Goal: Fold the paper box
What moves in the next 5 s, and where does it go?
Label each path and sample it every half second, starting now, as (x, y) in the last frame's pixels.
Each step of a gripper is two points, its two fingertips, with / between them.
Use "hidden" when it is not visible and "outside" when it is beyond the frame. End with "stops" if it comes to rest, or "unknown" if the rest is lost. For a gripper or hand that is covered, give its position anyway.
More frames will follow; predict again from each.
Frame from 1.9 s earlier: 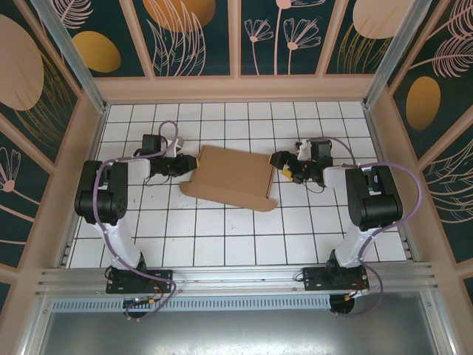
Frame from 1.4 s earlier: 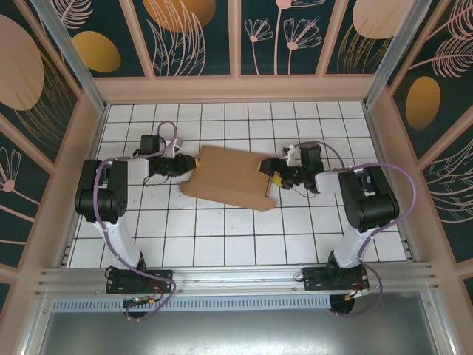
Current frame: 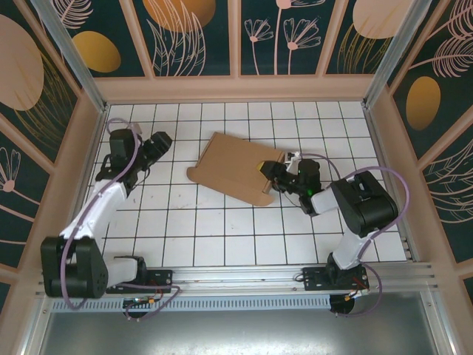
brown cardboard box: (237, 169) (234, 167) (231, 166) (230, 163) (228, 154) (228, 152) (229, 150) (228, 149) (223, 148) (215, 145) (205, 145)
robot's left gripper: (156, 149)/(168, 138) (185, 179)/(192, 163) (206, 180)/(210, 165) (210, 178)/(215, 163) (209, 165)/(213, 152) (210, 165)/(213, 152) (212, 165)/(216, 153) (215, 166)/(219, 154) (213, 157)/(216, 145) (209, 145)/(210, 138) (201, 148)/(202, 139)
robot's right gripper: (259, 166)/(263, 173) (252, 166)/(257, 172) (249, 166)/(253, 172) (247, 165)/(250, 172) (246, 158)/(247, 166) (245, 156)/(247, 164) (246, 155)/(249, 162) (247, 152)/(249, 159) (243, 150)/(243, 158) (239, 147)/(235, 157) (251, 148)/(252, 160)

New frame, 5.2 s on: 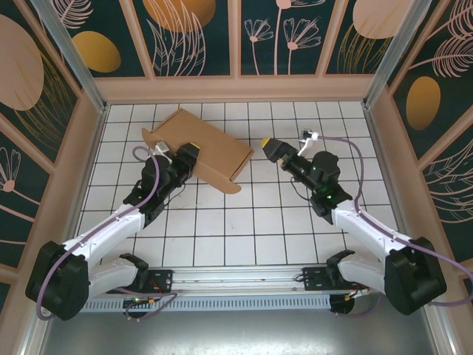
brown cardboard box: (200, 151) (196, 163) (191, 165) (185, 164) (190, 158) (198, 151) (203, 168) (208, 185) (209, 192) stops
robot's left gripper: (195, 156)/(198, 147) (192, 170)/(196, 159) (188, 169)/(193, 159) (183, 170)/(187, 159) (181, 170)/(184, 159) (184, 161)/(194, 144) (177, 130)/(191, 128) (206, 164)/(216, 161) (203, 173)/(213, 170) (199, 171)/(209, 170) (193, 172)/(203, 171)
robot's right gripper: (264, 140)/(274, 146) (246, 188)/(261, 163) (205, 205)/(213, 175) (203, 188)/(209, 168) (202, 185)/(206, 172) (223, 168)/(228, 155) (230, 176)/(232, 161) (233, 190)/(233, 177) (233, 195)/(233, 182) (234, 196)/(236, 176) (237, 169)/(245, 151)

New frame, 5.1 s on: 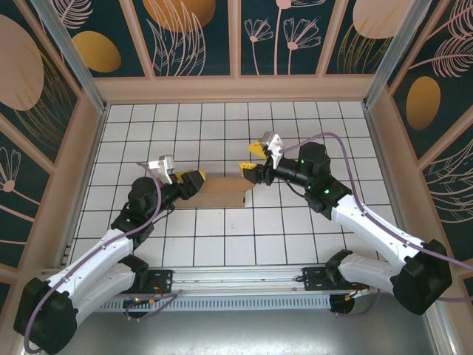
brown cardboard box: (206, 192) (206, 192) (206, 192) (203, 191) (203, 191) (203, 191) (202, 191) (201, 190) (202, 191) (208, 188) (218, 185)
robot's left gripper: (193, 172)/(203, 171) (193, 172)/(202, 171) (193, 172)/(202, 172) (191, 171)/(201, 170) (190, 172)/(200, 171) (190, 172)/(201, 171) (192, 169)/(203, 167) (172, 167)/(188, 162) (137, 176)/(157, 165) (154, 181)/(171, 171) (171, 178)/(182, 170)
robot's right gripper: (239, 164)/(248, 149) (242, 163)/(250, 165) (243, 179)/(250, 184) (237, 178)/(244, 183) (224, 166)/(226, 166) (217, 179)/(217, 179) (219, 180)/(219, 180) (219, 178)/(219, 178) (220, 178)/(220, 178) (221, 178)/(221, 178) (237, 171)/(237, 171)

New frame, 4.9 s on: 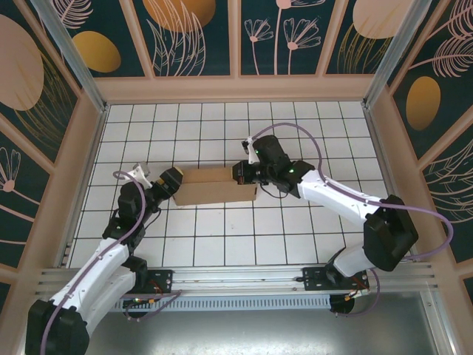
brown cardboard box: (215, 186) (227, 185) (228, 185) (228, 185) (228, 185) (228, 185) (228, 184) (228, 183) (228, 181) stops
robot's left gripper: (167, 178)/(179, 170) (174, 175)/(186, 167) (154, 160)/(173, 155) (167, 167)/(182, 172) (162, 170)/(178, 175) (167, 175)/(182, 179) (171, 170)/(185, 174) (179, 171)/(187, 174) (182, 170)/(187, 171) (183, 166)/(186, 166) (183, 167)/(186, 167)
robot's right gripper: (233, 173)/(233, 173) (246, 171)/(248, 171) (245, 156)/(257, 153) (278, 159)/(286, 150) (279, 167)/(285, 158) (275, 166)/(281, 157) (271, 167)/(276, 159) (271, 164)/(271, 164) (271, 161)/(271, 161) (271, 157)/(271, 157) (270, 155)/(270, 155)

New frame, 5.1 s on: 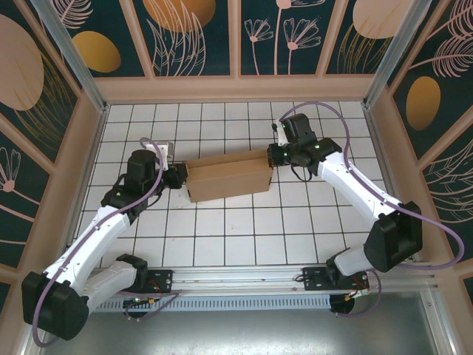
robot's left gripper: (183, 167)/(186, 167) (183, 166)/(186, 166) (182, 166)/(184, 166) (182, 168)/(183, 168) (182, 170)/(184, 170) (177, 181)/(186, 178) (174, 175)/(181, 173) (173, 171)/(182, 166) (176, 175)/(183, 171) stops
robot's right gripper: (270, 155)/(270, 155) (269, 156)/(270, 156) (268, 156)/(268, 156) (268, 159)/(269, 159) (268, 162)/(269, 162) (269, 166)/(269, 166) (270, 166)/(270, 166) (270, 166)/(270, 166) (268, 168)/(272, 167) (260, 169)/(274, 164) (264, 160)/(276, 160)

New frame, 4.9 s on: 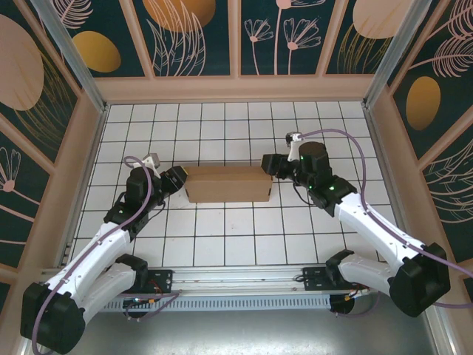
brown cardboard box: (228, 184) (228, 184) (228, 184) (228, 183) (230, 183) (231, 178) (232, 164) (232, 150) (236, 169) (236, 174) (235, 173)
robot's left gripper: (176, 174)/(183, 170) (177, 178)/(184, 173) (180, 181)/(185, 176) (182, 178)/(186, 174) (174, 178)/(187, 171) (179, 179)/(192, 173) (190, 176)/(197, 172) (187, 155)/(195, 154) (188, 183)/(202, 180) (183, 171)/(202, 167) (196, 176)/(207, 172)
robot's right gripper: (263, 157)/(275, 157) (267, 172)/(276, 172) (267, 175)/(274, 177) (269, 175)/(273, 176) (272, 166)/(281, 168) (270, 171)/(280, 174) (269, 171)/(275, 172) (270, 157)/(276, 156) (270, 181)/(281, 180) (269, 163)/(280, 165) (269, 170)/(274, 172)

